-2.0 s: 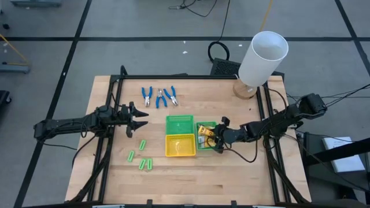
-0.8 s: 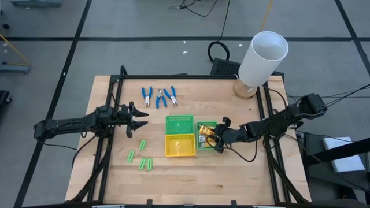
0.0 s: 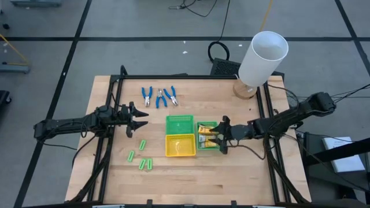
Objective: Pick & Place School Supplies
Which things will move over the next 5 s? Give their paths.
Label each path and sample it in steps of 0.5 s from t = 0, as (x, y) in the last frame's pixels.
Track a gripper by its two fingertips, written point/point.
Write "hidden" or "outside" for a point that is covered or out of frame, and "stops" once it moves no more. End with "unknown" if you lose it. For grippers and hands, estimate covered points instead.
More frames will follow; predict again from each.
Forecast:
robot's left gripper: (149, 115)/(149, 122) (149, 115)/(149, 122) (149, 115)/(149, 122) (149, 115)/(149, 122) (149, 115)/(149, 122) (149, 115)/(149, 122) (149, 115)/(149, 122) (149, 115)/(149, 122) (149, 115)/(149, 122) (148, 111)/(148, 118) (145, 105)/(145, 113)
robot's right gripper: (208, 138)/(209, 130) (220, 149)/(216, 140) (234, 150)/(228, 141) (235, 143)/(230, 134) (236, 138)/(233, 129) (234, 138)/(231, 129) stops

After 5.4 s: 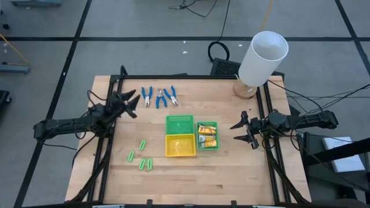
blue-handled pliers: (147, 96) (147, 96) (147, 96) (147, 96) (147, 96) (147, 96) (147, 96) (147, 95) (152, 92) (163, 90) (173, 103)
robot's left gripper: (136, 90)/(140, 95) (138, 90)/(145, 92) (139, 88)/(149, 89) (138, 91)/(147, 91) (140, 94)/(148, 94) (142, 93)/(147, 93) (144, 92)/(147, 93) (146, 92)/(148, 92) (152, 85)/(154, 85) (165, 80)/(167, 82) (177, 98)/(177, 99)

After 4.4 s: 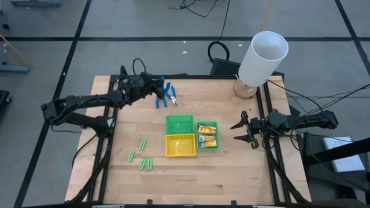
blue-handled pliers: (161, 87) (172, 101) (174, 109) (176, 117) (176, 124) (175, 124) (176, 124) stops
robot's left gripper: (163, 80)/(164, 80) (176, 94)/(176, 96) (179, 110)/(179, 111) (183, 116)/(183, 119) (182, 118)/(183, 120) (180, 118)/(180, 119) (179, 117)/(180, 120) (180, 116)/(181, 119) (180, 115)/(181, 119) (180, 112)/(183, 120) (159, 118)/(162, 124)

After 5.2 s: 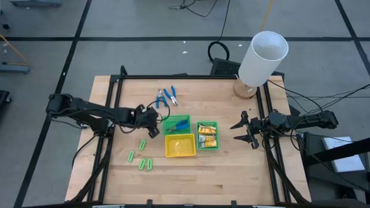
robot's left gripper: (156, 118)/(159, 123) (164, 119)/(166, 123) (169, 119)/(170, 124) (166, 118)/(167, 121) (158, 100)/(161, 103) (153, 94)/(157, 95) (151, 96)/(160, 99) (152, 100)/(160, 102) (154, 101)/(159, 103) stops

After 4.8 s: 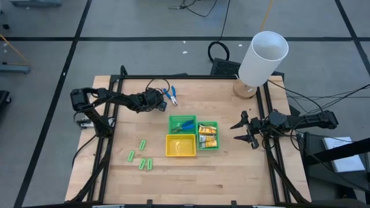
blue-handled pliers: (160, 99) (160, 99) (160, 98) (160, 98) (160, 98) (160, 98) (160, 98) (163, 101) (171, 109) (179, 117) (183, 123)
robot's left gripper: (155, 102)/(158, 103) (155, 102)/(158, 103) (156, 98)/(159, 99) (156, 100)/(159, 100) (154, 101)/(160, 104) (155, 103)/(158, 105) (156, 104)/(157, 105) (157, 99)/(158, 100) (166, 100)/(167, 101) (177, 113)/(178, 114) (182, 119)/(182, 122)

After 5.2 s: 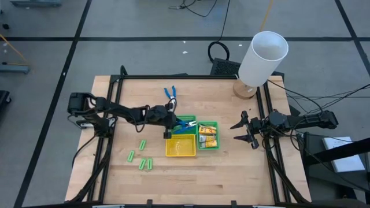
robot's left gripper: (182, 121)/(182, 124) (182, 121)/(182, 123) (181, 120)/(181, 122) (180, 119)/(180, 121) (180, 119)/(180, 121) (182, 116)/(182, 122) (181, 104)/(184, 111) (165, 95)/(170, 97) (161, 90)/(170, 91) (174, 92)/(181, 95) (165, 89)/(172, 93)

